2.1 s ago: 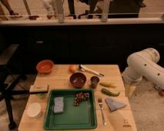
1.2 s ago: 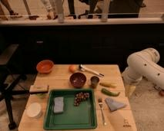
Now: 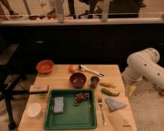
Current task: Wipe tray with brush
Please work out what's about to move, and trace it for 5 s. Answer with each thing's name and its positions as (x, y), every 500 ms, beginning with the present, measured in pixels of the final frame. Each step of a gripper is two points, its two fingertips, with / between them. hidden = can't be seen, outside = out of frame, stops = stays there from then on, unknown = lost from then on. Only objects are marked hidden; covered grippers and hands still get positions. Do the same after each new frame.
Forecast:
robot's right gripper: (127, 95)/(122, 77) (124, 91)/(121, 73) (115, 78)/(116, 61) (109, 75)/(115, 59) (107, 74)/(113, 60) (106, 74)/(112, 60) (99, 75)/(107, 61) (97, 73)/(104, 60) (93, 72)/(100, 60) (90, 73)/(97, 61) (89, 73)/(97, 61)

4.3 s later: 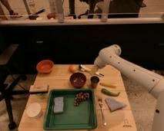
robot's right gripper: (91, 73)/(98, 61) (90, 73)/(97, 61) (90, 73)/(97, 62) (89, 73)/(96, 63) (90, 73)/(96, 63) (92, 75)/(98, 65) (93, 77)/(98, 67) (94, 78)/(100, 68) (94, 78)/(99, 69) (95, 76)/(98, 72) (97, 74)/(97, 74)

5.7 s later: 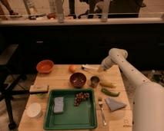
white dish brush with black bristles: (92, 68) (95, 64) (95, 60) (94, 63) (92, 70) (92, 74) (92, 79) (91, 88) (87, 103) (84, 109) (86, 111)
robot's right gripper: (99, 70)/(99, 69) (102, 66)/(102, 65) (103, 64)/(103, 63) (103, 66)/(103, 65) (104, 72)/(104, 71) (106, 83)/(106, 82) (106, 83)/(106, 82) (104, 88)/(104, 87) (99, 101)/(99, 100) (96, 106)/(96, 105) (98, 109)/(98, 108)

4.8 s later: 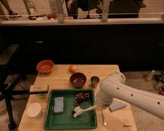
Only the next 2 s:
white dish brush with black bristles: (84, 110) (88, 111) (88, 112) (87, 108) (81, 115)
robot's right gripper: (97, 108)/(96, 106) (101, 110)/(101, 109) (102, 110)/(101, 109) (99, 106)/(99, 105) (93, 109)/(93, 108)

